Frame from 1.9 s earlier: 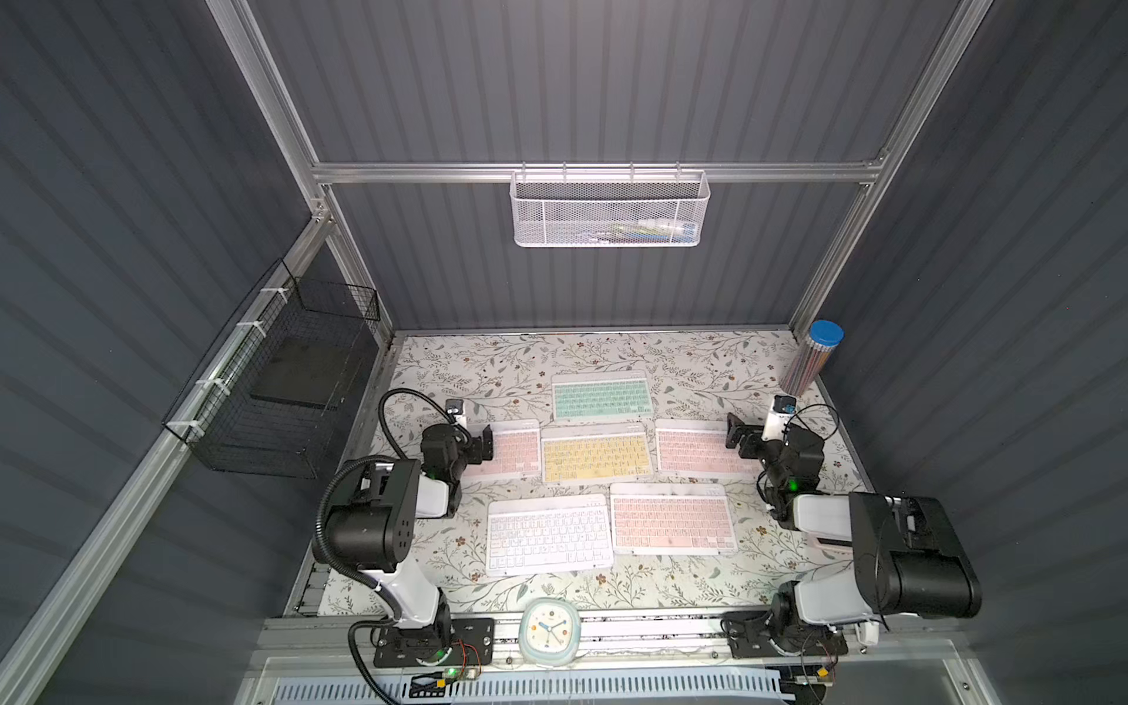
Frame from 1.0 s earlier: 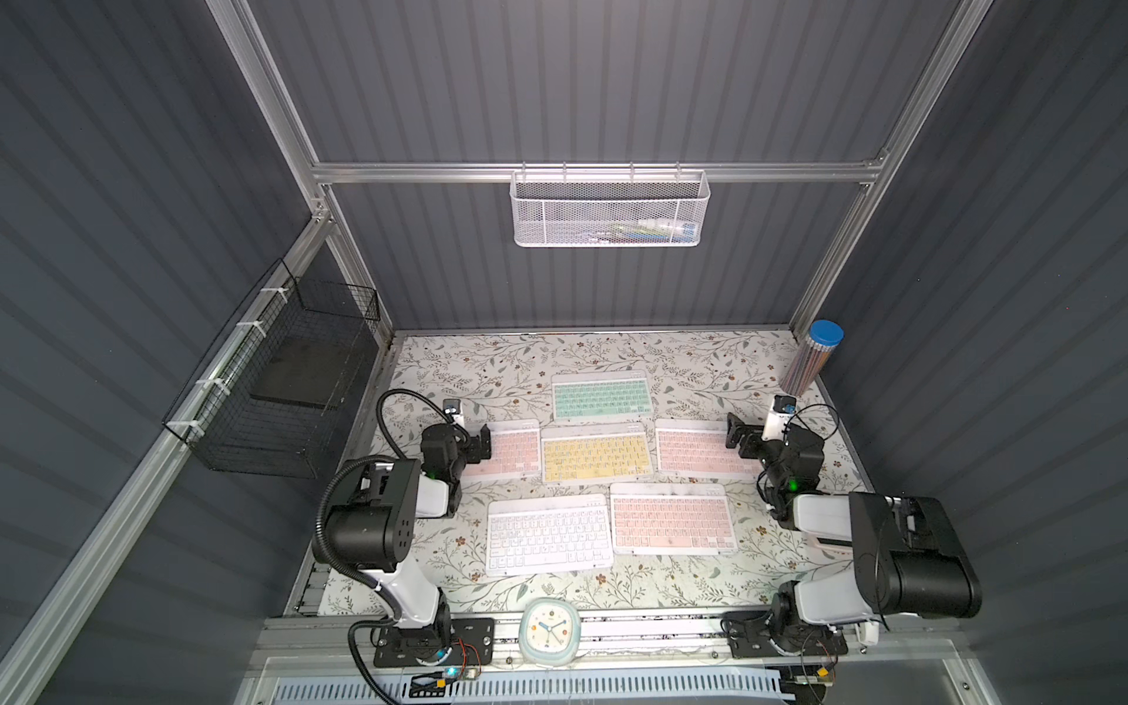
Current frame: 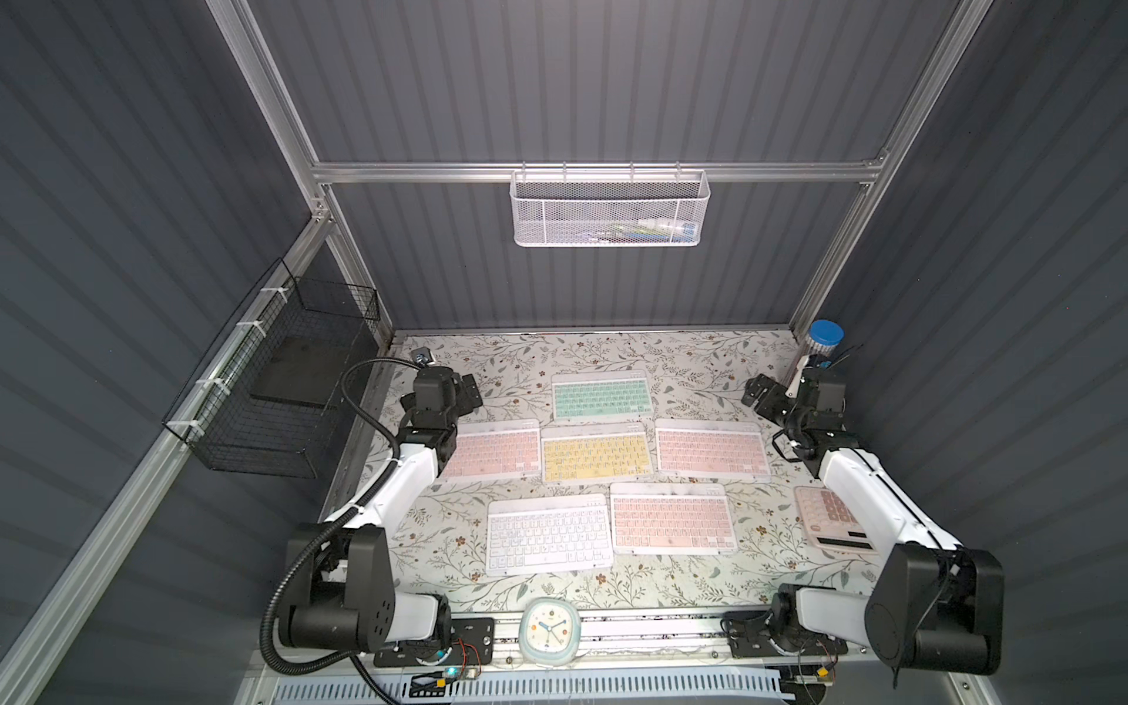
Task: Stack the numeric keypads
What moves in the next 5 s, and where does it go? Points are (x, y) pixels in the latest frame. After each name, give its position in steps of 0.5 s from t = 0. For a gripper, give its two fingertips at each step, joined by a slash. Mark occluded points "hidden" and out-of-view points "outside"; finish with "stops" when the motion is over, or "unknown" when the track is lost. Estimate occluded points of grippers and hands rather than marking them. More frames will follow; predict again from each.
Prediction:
robot's left gripper: (422, 395)/(466, 380) (491, 439)/(538, 433) (514, 467)/(561, 464) (512, 487)/(559, 485) (588, 493)/(634, 495) (609, 509)/(654, 509) (612, 520)/(658, 521) (613, 520)/(659, 522) (613, 515)/(658, 519) (616, 506)/(661, 510) (610, 505)/(654, 509)
robot's right gripper: (748, 382)/(786, 403) (694, 449)/(737, 462) (689, 472)/(736, 482) (679, 489)/(728, 496) (702, 490)/(748, 507) (706, 498)/(751, 516) (707, 497)/(752, 516) (705, 505)/(750, 524) (701, 506)/(744, 525) (700, 511)/(744, 531) (691, 514)/(733, 535)

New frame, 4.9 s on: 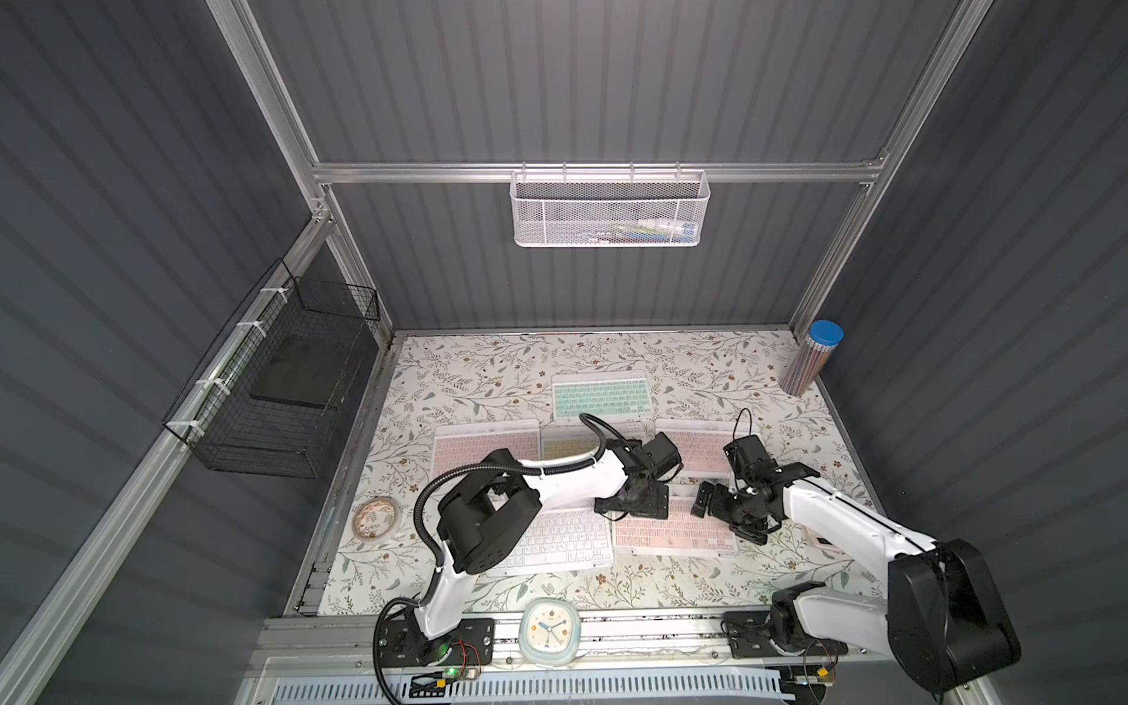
pink keyboard: (675, 520) (671, 521) (671, 522) (670, 522) (670, 523) (661, 525) (658, 524) (657, 519) (658, 514) (659, 511) (658, 504)
robot's left gripper: (611, 505)/(656, 509) (606, 505)/(650, 509) (605, 512)/(650, 514) (606, 515)/(651, 517) (609, 516)/(654, 516) (603, 516)/(648, 516) (600, 515)/(645, 515) (600, 510)/(641, 507) (607, 504)/(635, 498) (608, 512)/(630, 505) (625, 500)/(635, 496)
robot's right gripper: (693, 513)/(735, 533) (695, 517)/(739, 537) (695, 517)/(740, 534) (690, 517)/(735, 530) (685, 514)/(729, 526) (680, 514)/(720, 531) (683, 506)/(718, 529) (681, 505)/(713, 529) (686, 499)/(717, 523) (686, 493)/(716, 517) (680, 494)/(707, 519)

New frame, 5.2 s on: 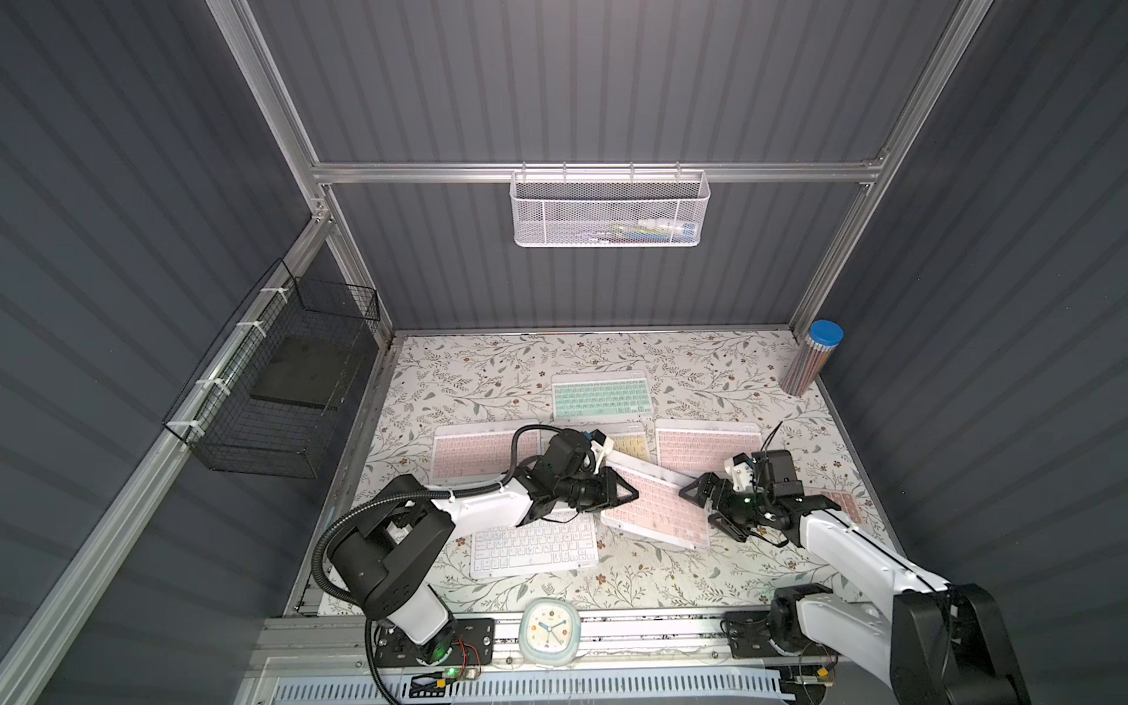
pink keyboard: (657, 501) (656, 500) (656, 499) (656, 488) (638, 437) (637, 416) (636, 398) (635, 394) (634, 390) (629, 391) (619, 381)
robot's left gripper: (631, 498)/(638, 496) (618, 499)/(637, 494) (621, 495)/(626, 494) (624, 482)/(625, 482) (604, 435)/(606, 434) (593, 405)/(593, 404) (598, 399)/(599, 397) (598, 396)/(598, 394) (596, 393)/(597, 391) (592, 400)/(596, 383) (570, 404)/(585, 381)
robot's right gripper: (680, 494)/(707, 519) (677, 493)/(701, 518) (677, 492)/(701, 518) (681, 470)/(705, 493) (690, 429)/(715, 451) (683, 392)/(694, 410) (680, 383)/(690, 402) (682, 379)/(689, 396) (676, 376)/(676, 387) (669, 383)/(669, 384) (655, 369)/(655, 370)

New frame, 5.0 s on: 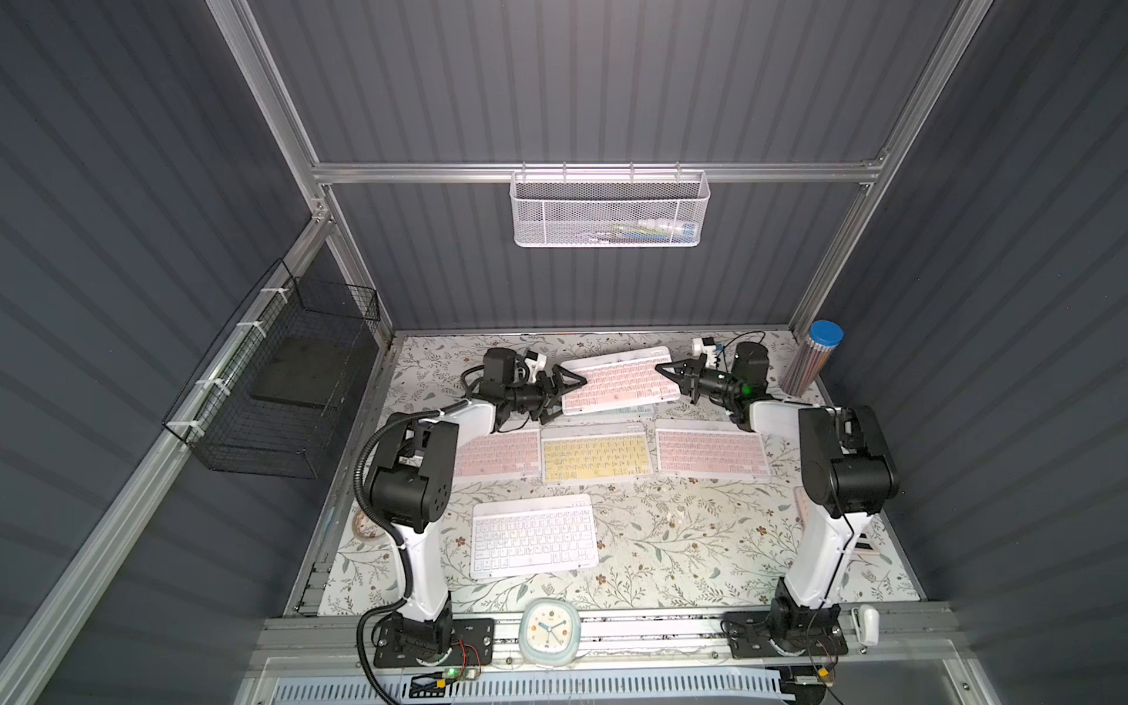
pink keyboard: (619, 381) (612, 384) (605, 387) (602, 388) (601, 389) (602, 396) stops
robot's left gripper: (570, 404)/(585, 381) (519, 396)/(554, 381) (522, 402)/(558, 389) (530, 409)/(565, 396) (534, 415)/(568, 402) (535, 417)/(569, 404) (541, 418)/(574, 405) (550, 416)/(582, 402) (551, 412)/(583, 398) stops
robot's right gripper: (655, 369)/(655, 370) (638, 365)/(638, 367) (635, 373)/(635, 375) (635, 372)/(636, 375) (636, 373)/(638, 379) (637, 380)/(644, 392) (640, 382)/(649, 394) stops

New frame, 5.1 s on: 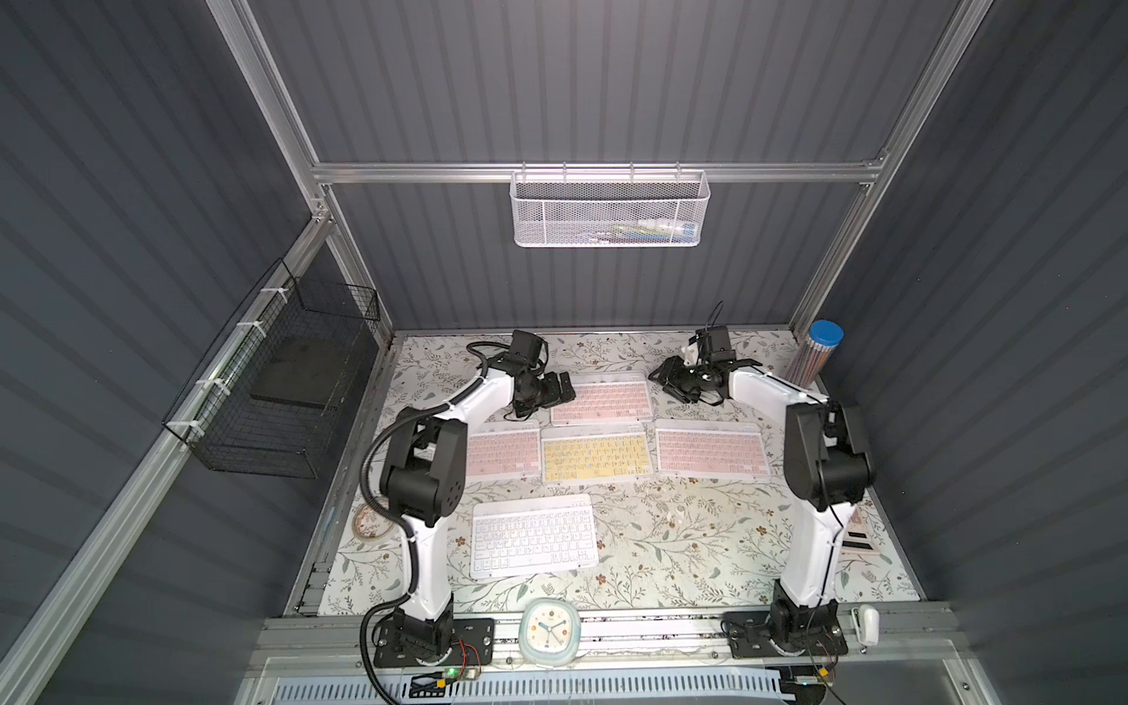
white keyboard: (534, 536) (534, 536) (534, 536) (534, 536) (541, 534) (565, 528) (576, 527) stops
robot's left gripper: (539, 406)/(574, 394) (476, 496)/(520, 480) (455, 534)/(501, 512) (460, 550)/(504, 527) (476, 552)/(519, 531) (508, 531)/(551, 516) (516, 523)/(558, 509) stops
robot's right gripper: (648, 377)/(661, 388) (617, 448)/(652, 449) (596, 498)/(633, 494) (593, 512)/(627, 509) (598, 520)/(631, 519) (607, 525)/(641, 525) (610, 516)/(652, 518) (617, 506)/(662, 512) (613, 506)/(659, 514) (602, 510)/(647, 520) (601, 517)/(645, 526)

